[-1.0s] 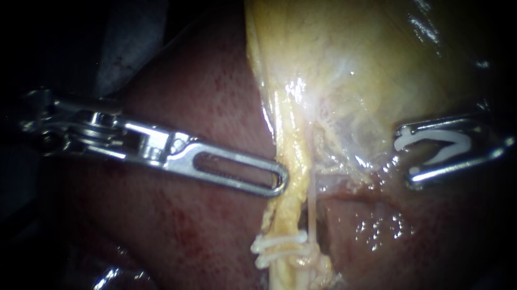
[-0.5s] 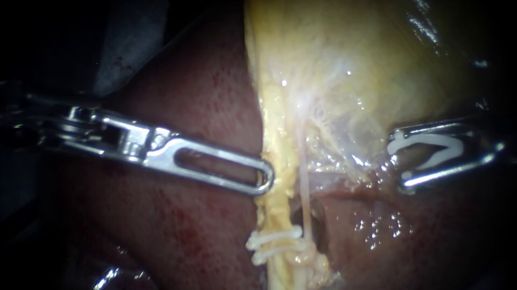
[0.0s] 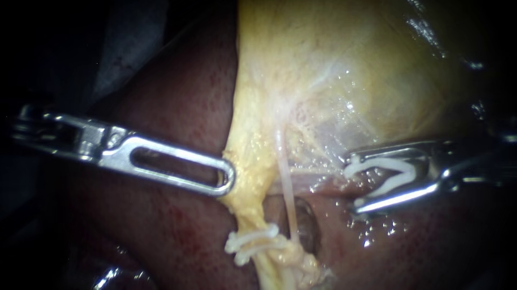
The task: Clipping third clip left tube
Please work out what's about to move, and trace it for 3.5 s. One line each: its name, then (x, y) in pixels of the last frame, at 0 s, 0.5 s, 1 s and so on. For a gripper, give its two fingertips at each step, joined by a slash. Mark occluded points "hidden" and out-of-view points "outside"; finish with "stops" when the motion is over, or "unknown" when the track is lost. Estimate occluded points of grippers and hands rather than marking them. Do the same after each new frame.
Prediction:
white surgical clip: (381, 179) (317, 206) (284, 217) (262, 220) (251, 219) (249, 216) (247, 214) (246, 213)
left gripper: (233, 178)/(231, 173) (238, 183)/(234, 177) (239, 184)/(236, 178) (240, 184)/(237, 179) stops
right gripper: (347, 158)/(355, 210) (287, 184)/(284, 237) (258, 195)/(253, 247) (234, 202)/(232, 253) (223, 205)/(224, 252) (221, 204)/(221, 242) (218, 208)/(217, 231) (217, 209)/(215, 225)

